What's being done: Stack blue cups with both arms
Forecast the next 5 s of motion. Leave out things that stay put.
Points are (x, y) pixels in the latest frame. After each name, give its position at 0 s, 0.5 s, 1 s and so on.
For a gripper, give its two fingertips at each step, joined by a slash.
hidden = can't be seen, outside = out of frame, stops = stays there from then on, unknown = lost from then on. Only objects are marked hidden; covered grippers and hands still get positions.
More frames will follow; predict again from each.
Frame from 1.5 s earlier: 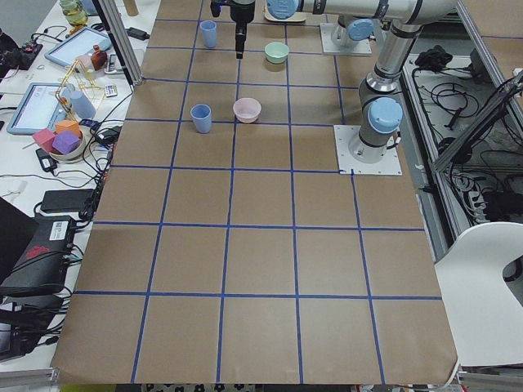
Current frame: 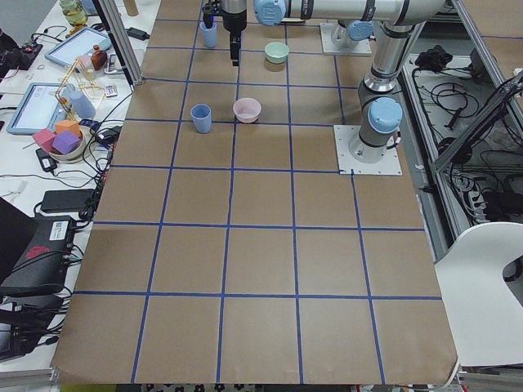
blue cup: (201, 118) (201, 118) (201, 118) (201, 118) (201, 112) (206, 96) (221, 77) (227, 72) stops
blue cup: (208, 33) hidden hidden hidden (208, 33) hidden (208, 33) (210, 31) (213, 28) (222, 37) (233, 49)
robot's left gripper: (236, 67)/(237, 50) (218, 83)/(220, 67) (201, 106)/(204, 91) (200, 115)/(202, 100) (201, 110)/(201, 108) (205, 80)/(205, 79) (221, 61)/(221, 60) (232, 68)/(232, 66) (229, 58)/(229, 46) (245, 47)/(248, 33) (254, 56)/(256, 41)
robot's right gripper: outside outside outside outside (213, 18)/(214, 7) (210, 26)/(211, 16) (211, 29)/(212, 21) (211, 25)/(211, 24) (213, 17)/(213, 16) (224, 26)/(224, 25) (238, 43)/(238, 43)

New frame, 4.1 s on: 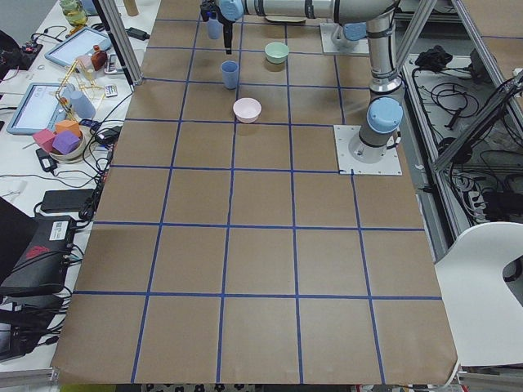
blue cup: (213, 27) (224, 39) (236, 52) (235, 55) (232, 55) (231, 57) (230, 62) stops
robot's left gripper: (230, 54)/(230, 42) (250, 48)/(253, 35) (254, 57)/(256, 42) stops
robot's right gripper: (214, 17)/(214, 16) (227, 30)/(227, 29) (239, 45)/(239, 45) (237, 47)/(237, 46) (235, 48)/(235, 47) (233, 49)/(233, 49) (231, 49)/(231, 49) (225, 49)/(227, 42) (216, 21)/(219, 10) outside outside

